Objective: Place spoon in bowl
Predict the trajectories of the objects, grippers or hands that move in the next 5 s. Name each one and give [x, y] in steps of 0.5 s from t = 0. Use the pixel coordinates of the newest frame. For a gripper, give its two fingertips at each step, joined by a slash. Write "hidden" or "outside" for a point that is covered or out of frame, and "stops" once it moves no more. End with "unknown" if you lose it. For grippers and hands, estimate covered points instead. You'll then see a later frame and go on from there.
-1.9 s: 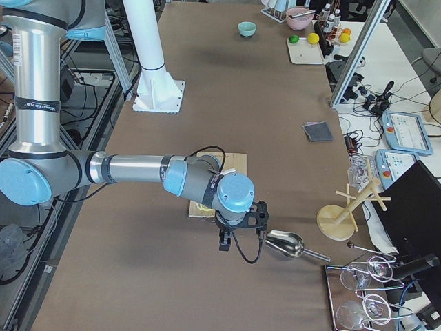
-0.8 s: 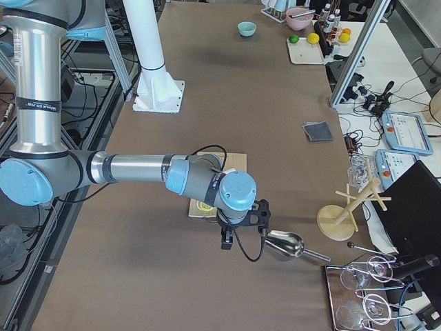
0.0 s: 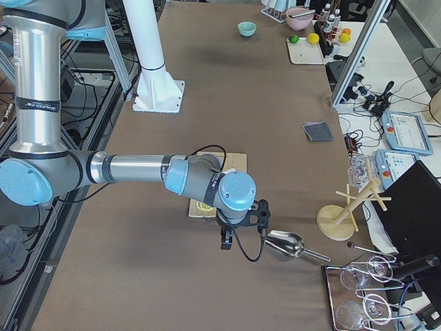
light green bowl: [247, 29] [247, 29] [247, 29] [247, 29] [247, 29] [247, 29] [251, 28] [258, 27] [264, 26] [258, 48] [251, 71]
robot's left gripper: outside outside outside [254, 3]/[253, 8] [250, 17]/[249, 21] [246, 23]/[244, 27] [244, 25]/[242, 29] [243, 28]/[243, 29] [258, 26]/[258, 26] [267, 43]/[268, 43] [253, 76]/[253, 76]
robot's right gripper: [227, 214]/[225, 241] [228, 213]/[226, 240] [233, 207]/[232, 234] [239, 205]/[240, 232] [242, 207]/[243, 234] [243, 208]/[243, 235] [243, 205]/[243, 232] [244, 204]/[244, 231] [246, 200]/[246, 227] [247, 203]/[248, 230] [247, 205]/[248, 232]

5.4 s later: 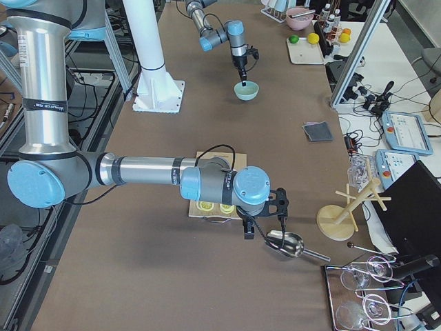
white spoon: hidden hidden hidden [219, 176] [219, 176] [219, 176] [219, 176] [219, 176] [223, 163] [230, 139] [238, 115]
robot's left gripper: [242, 87]/[242, 87] [240, 86]/[241, 88] [242, 72]/[244, 78] [249, 55]/[250, 60] [250, 51]/[252, 57] [250, 51]/[252, 57] [250, 51]/[252, 57] [250, 51]/[252, 57] [250, 51]/[252, 57] [250, 51]/[252, 57] [255, 45]/[256, 51]
robot's right gripper: [247, 204]/[248, 230] [248, 202]/[249, 228] [254, 183]/[254, 208] [243, 145]/[247, 164] [232, 146]/[241, 161] [227, 158]/[236, 173] [224, 164]/[234, 178] [225, 166]/[233, 178] [228, 170]/[230, 173] [231, 158]/[233, 160] [247, 120]/[248, 123]

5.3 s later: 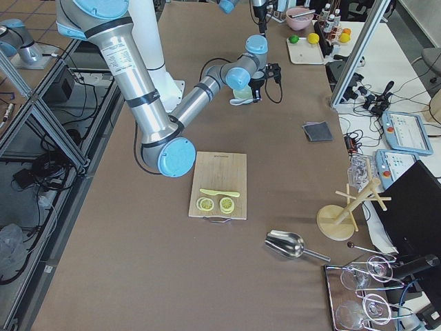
white spoon: [242, 101] [244, 94] [247, 87] [248, 86] [249, 91] hidden hidden hidden hidden [249, 93] [249, 93]
robot's left gripper: [262, 33]/[261, 41] [271, 7]/[267, 14] [272, 3]/[268, 9] [273, 6]/[270, 12] [274, 6]/[270, 12] [274, 6]/[270, 12] [272, 6]/[268, 12] [267, 7]/[262, 13] [265, 6]/[261, 12] outside/[262, 4] outside
robot's right gripper: [254, 100]/[255, 103] [262, 87]/[262, 89] [260, 84]/[259, 87] [261, 83]/[261, 86] [261, 88]/[261, 90] [261, 79]/[260, 90] [265, 93]/[266, 108] [275, 127]/[277, 144] [265, 181]/[266, 204] [247, 205]/[246, 230] [240, 207]/[238, 232]

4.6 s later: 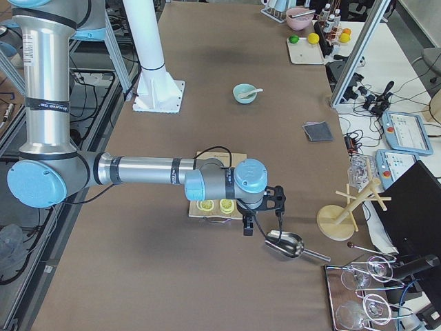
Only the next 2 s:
robot's left gripper: outside/[261, 3] outside stops
robot's right gripper: [245, 207]/[245, 232] [238, 207]/[236, 232] [233, 211]/[230, 235] [232, 215]/[228, 240] [233, 214]/[229, 239]

